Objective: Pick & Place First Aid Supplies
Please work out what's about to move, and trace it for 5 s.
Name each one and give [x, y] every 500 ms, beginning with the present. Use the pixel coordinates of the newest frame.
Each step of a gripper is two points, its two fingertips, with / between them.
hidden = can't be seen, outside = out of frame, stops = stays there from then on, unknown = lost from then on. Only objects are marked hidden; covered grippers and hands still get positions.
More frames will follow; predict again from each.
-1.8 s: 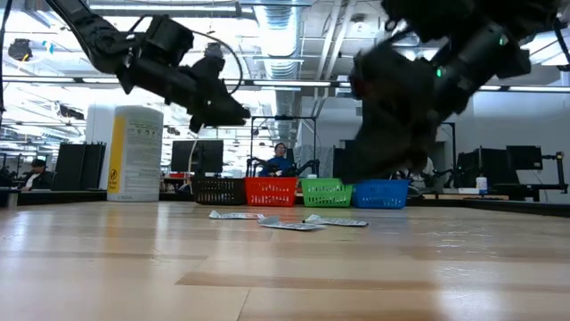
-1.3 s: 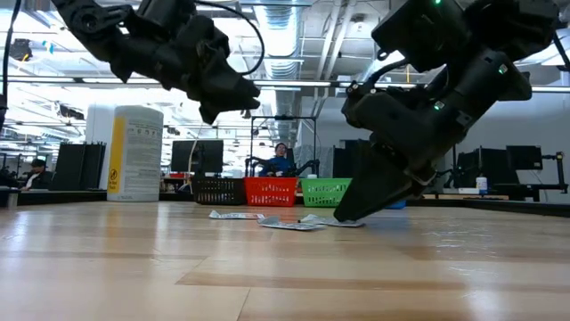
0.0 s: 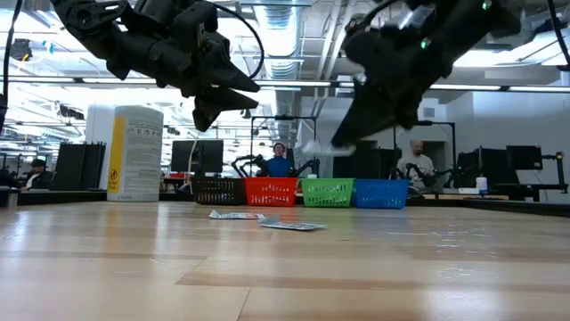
white first aid packet: [326, 149] [303, 94] [289, 73] [285, 70] [282, 68] [281, 66] [281, 64] [281, 63] [281, 63] [279, 71] [260, 113]
robot's left gripper: [256, 104]/[256, 91] [254, 94]/[255, 76] [259, 78]/[259, 60] [262, 73]/[260, 56] [262, 71]/[261, 53] [267, 70]/[265, 53] [280, 66]/[278, 48] [280, 61]/[279, 53] [279, 58]/[279, 57] [278, 65]/[278, 65] [263, 108]/[263, 107]
robot's right gripper: [337, 150]/[337, 150] [314, 93]/[314, 93] [299, 69]/[299, 69] [295, 64]/[295, 64] [291, 61]/[291, 61] [290, 62]/[290, 62] [290, 61]/[290, 61] [290, 61]/[290, 61] [289, 59]/[290, 60] [292, 66]/[298, 72] [300, 77]/[309, 85]

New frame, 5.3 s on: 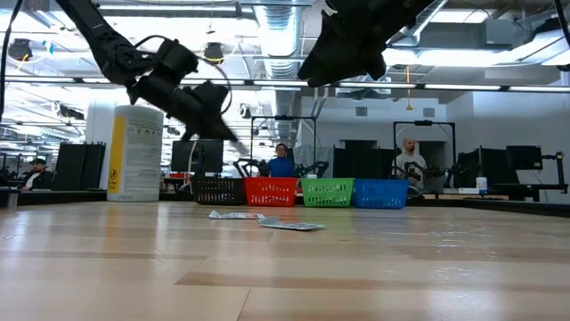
white first aid packet: [239, 145] [221, 159] hidden hidden hidden hidden hidden hidden hidden hidden hidden
white packet with blue print: [292, 225] [292, 225] [292, 225] [292, 225] [292, 225] [292, 225] [292, 225] [290, 224] [287, 224] [288, 162] [289, 100]
robot's left gripper: [238, 137]/[238, 137] [221, 150]/[222, 150] [217, 156]/[221, 154] [230, 157]/[234, 151] [247, 146]/[247, 137] [246, 140]/[243, 130] [246, 140]/[243, 130] [245, 141]/[243, 131] [241, 148]/[239, 138] [241, 148]/[239, 138] [243, 145]/[244, 132]
robot's right gripper: [301, 77]/[309, 84] [302, 77]/[309, 84] [302, 77]/[309, 84] [300, 90]/[304, 99] [284, 168]/[287, 172] [287, 212]/[290, 212] [283, 210]/[283, 207] [276, 209]/[275, 207] [275, 231]/[274, 228] [273, 218]/[273, 218] [283, 122]/[283, 122]

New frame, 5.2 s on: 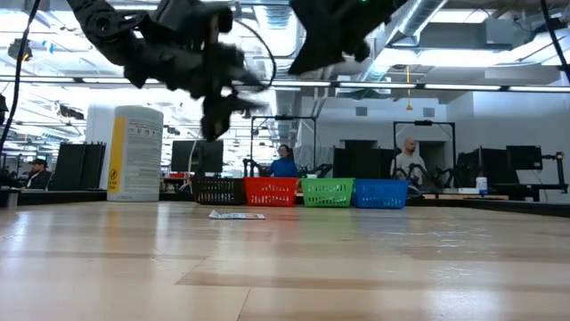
white packet with blue print: [289, 75] [291, 46] [291, 46] [291, 47] [291, 48] [290, 50] [287, 60] [272, 98] [249, 126] hidden hidden
robot's left gripper: [262, 113]/[263, 96] [282, 57]/[280, 38] [287, 54]/[286, 35] [291, 53]/[291, 34] [296, 64]/[296, 46] [296, 55]/[296, 53] [295, 56]/[295, 56] [275, 97]/[276, 96] [245, 129]/[245, 128] [225, 152]/[227, 149] [221, 159]/[228, 152]
robot's right gripper: [290, 77]/[290, 77] [294, 44]/[294, 44] [294, 44]/[294, 44] [293, 43]/[293, 43] [291, 39]/[291, 39] [289, 39]/[289, 39] [286, 37]/[292, 41] [295, 54]/[302, 58] [293, 55]/[300, 60] [297, 61]/[304, 66] [296, 65]/[303, 70]

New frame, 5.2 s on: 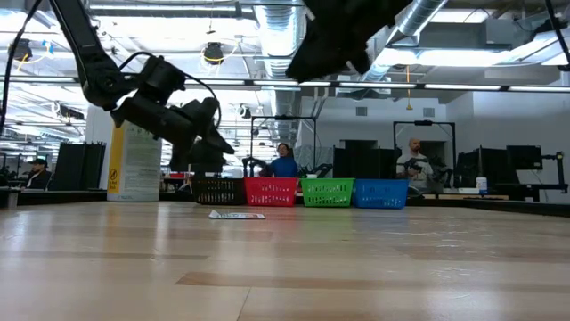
white packet with red mark: [237, 216] [237, 216] [237, 216] [240, 206] [245, 191] [246, 160] [240, 127] [230, 111] [229, 109] [227, 115] [223, 125]
robot's left gripper: [225, 160]/[232, 152] [226, 164]/[228, 158] [214, 164]/[211, 157] [212, 164]/[208, 156] [211, 166]/[210, 155] [216, 153]/[221, 134] [236, 125]/[239, 105] [236, 124]/[238, 103] [237, 122]/[238, 108] [238, 115]/[238, 115] [239, 122]/[239, 121]
robot's right gripper: [289, 72]/[297, 76] [256, 156]/[263, 158] [246, 208]/[253, 208] [261, 253]/[264, 251] [262, 226]/[262, 226] [265, 147]/[265, 147] [260, 131]/[260, 131] [247, 109]/[247, 109] stops

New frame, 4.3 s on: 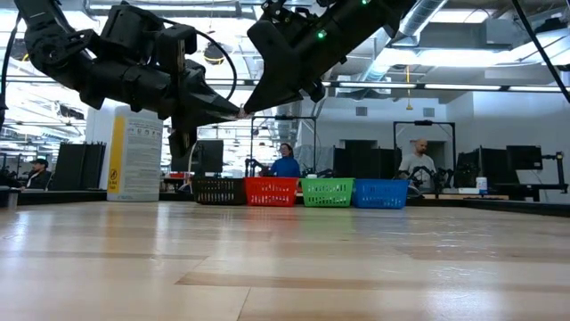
white packet with red mark: [229, 111] [224, 121] [220, 131] [217, 136] hidden hidden hidden hidden hidden hidden hidden
robot's left gripper: [238, 118]/[238, 113] [238, 118]/[238, 117] [237, 127]/[237, 126] [218, 138]/[220, 136] [223, 130]/[227, 126] [231, 100]/[232, 93] [189, 53]/[189, 48] [170, 69]/[170, 67] [157, 73]/[156, 71] [158, 69]/[157, 68] [155, 64]/[154, 63]
robot's right gripper: [247, 109]/[247, 109] [247, 109]/[247, 109] [244, 110]/[254, 113] [262, 131]/[274, 135] [262, 131]/[273, 136] [270, 112]/[280, 119] [348, 37]/[353, 47] [390, 31]/[393, 41] outside/[412, 17] [465, 27]/[450, 47] [473, 64]/[458, 82]

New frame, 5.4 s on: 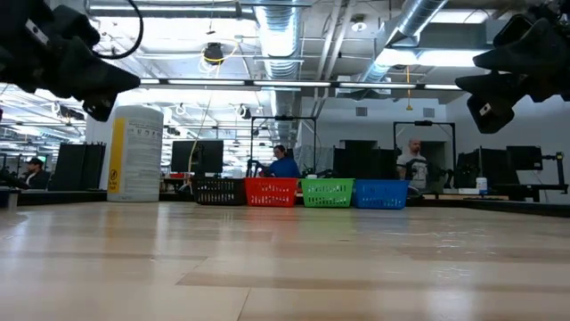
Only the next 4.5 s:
robot's left gripper: [139, 81]/[139, 80] [137, 39]/[137, 38] stops

